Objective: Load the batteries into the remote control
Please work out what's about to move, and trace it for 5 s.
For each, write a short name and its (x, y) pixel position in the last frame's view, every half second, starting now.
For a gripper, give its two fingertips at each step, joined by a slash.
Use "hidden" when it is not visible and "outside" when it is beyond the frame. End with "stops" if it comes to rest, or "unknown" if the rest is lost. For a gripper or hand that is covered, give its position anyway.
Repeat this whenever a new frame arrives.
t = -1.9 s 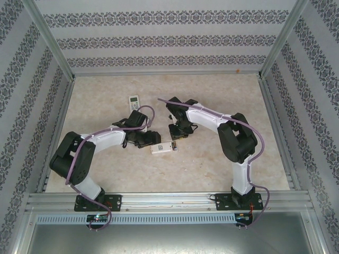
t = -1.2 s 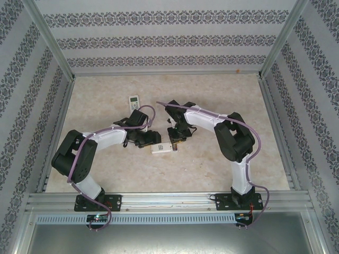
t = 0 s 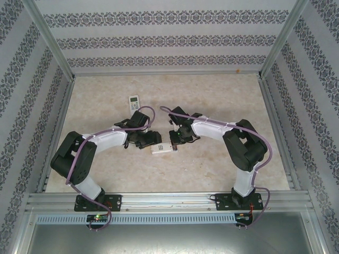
black and copper battery: (176, 147) (176, 147) (176, 148) (178, 146) (179, 145) (196, 146) (211, 148) (211, 147) hidden hidden hidden
robot's left gripper: (151, 145)/(160, 142) (151, 145)/(160, 142) (151, 145)/(160, 143) (153, 146)/(162, 144) (153, 148)/(162, 145) (153, 148)/(162, 146) (153, 148)/(162, 146) (153, 148)/(162, 146) (152, 146)/(162, 144) (151, 137)/(161, 139) (153, 137)/(163, 139)
robot's right gripper: (174, 143)/(175, 143) (174, 143)/(176, 143) (173, 144)/(177, 144) (173, 142)/(178, 141) (174, 140)/(180, 139) (179, 141)/(185, 141) (205, 145)/(218, 148) (209, 147)/(211, 147) (198, 131)/(199, 131) (195, 162)/(194, 162) (197, 165)/(194, 160)

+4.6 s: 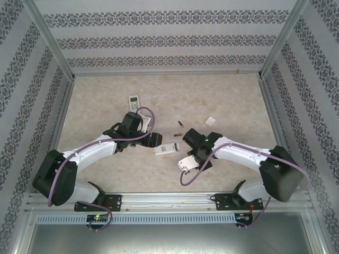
black and copper battery: hidden hidden hidden (195, 163) (196, 163) (185, 155) (176, 148) stops
robot's left gripper: (151, 137)/(161, 139) (153, 137)/(163, 139) (153, 136)/(163, 139) (152, 137)/(162, 140) (152, 139)/(161, 141) (150, 141)/(160, 142) (146, 145)/(161, 141) (144, 146)/(159, 141) (143, 147)/(158, 142) (143, 147)/(158, 142) (148, 148)/(159, 144)
robot's right gripper: (196, 165)/(196, 165) (197, 165)/(193, 159) (187, 142)/(194, 141) (192, 156)/(198, 162) (196, 162)/(199, 165) (184, 145)/(185, 145) (177, 140)/(178, 140) (177, 144)/(178, 143) (176, 144)/(179, 144) (176, 146)/(180, 146) (178, 144)/(181, 144)

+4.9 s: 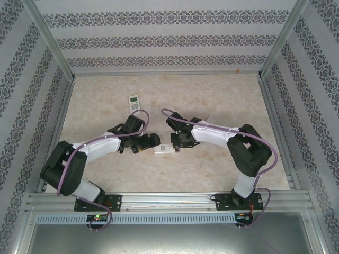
robot's left gripper: (146, 148)/(158, 143) (151, 148)/(161, 145) (155, 151)/(160, 148) stops

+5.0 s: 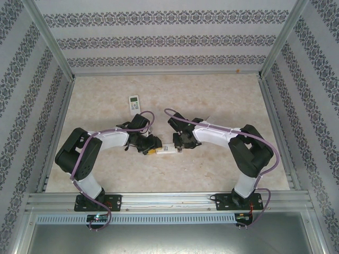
robot's left gripper: (155, 151)/(161, 148) (155, 151)/(161, 148) (155, 151)/(161, 148) (155, 151)/(161, 148) (155, 151)/(161, 148) (155, 151)/(161, 148) (155, 151)/(161, 148) (155, 151)/(161, 148) (155, 151)/(161, 148) (155, 150)/(163, 146) (149, 137)/(161, 134)
robot's right gripper: (179, 145)/(182, 145) (180, 145)/(182, 145) (179, 146)/(183, 146) (179, 141)/(183, 141) (179, 142)/(182, 142) (180, 144)/(182, 144) (180, 145)/(181, 145) (180, 146)/(181, 146) (178, 151)/(180, 151) (181, 140)/(188, 141) (206, 115)/(215, 118)

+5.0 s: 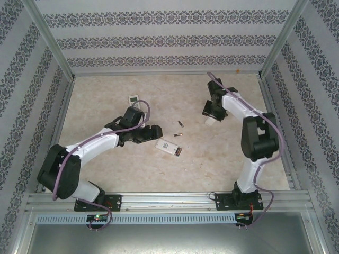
white battery cover: (210, 121) (206, 118) (195, 110) (184, 110) (179, 110) (178, 110) hidden hidden (193, 151) (193, 151) hidden
robot's left gripper: (150, 137)/(161, 135) (147, 134)/(159, 132) (171, 102)/(176, 116) (182, 102)/(184, 113) (183, 101)/(185, 114) (185, 110)/(186, 120) (195, 149)/(191, 157) (198, 142)/(192, 158) (144, 103)/(160, 106) (144, 117)/(159, 117) (144, 120)/(158, 120)
robot's right gripper: (207, 115)/(215, 118) (205, 118)/(206, 118) (185, 101)/(185, 101) (179, 106)/(179, 106) (177, 107)/(177, 107) (198, 94)/(204, 98) (227, 110)/(234, 118) (227, 110)/(237, 116) (201, 146)/(210, 133) (197, 159)/(200, 143) (191, 156)/(193, 145)

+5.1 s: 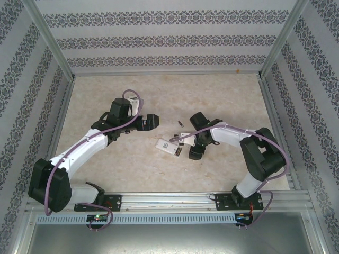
robot's left gripper: (144, 120)/(158, 120) (142, 119)/(157, 119) (138, 119)/(154, 118) (138, 119)/(154, 118) (137, 119)/(154, 119) (139, 122)/(155, 121) (151, 139)/(166, 141) (152, 147)/(163, 149) stops
robot's right gripper: (191, 156)/(193, 145) (189, 153)/(191, 144) (174, 150)/(177, 142) (175, 155)/(178, 146) (175, 155)/(179, 146) (174, 147)/(181, 138) (180, 151)/(189, 150) (179, 150)/(186, 150) (180, 149)/(187, 150) (181, 147)/(187, 148) (182, 147)/(187, 148)

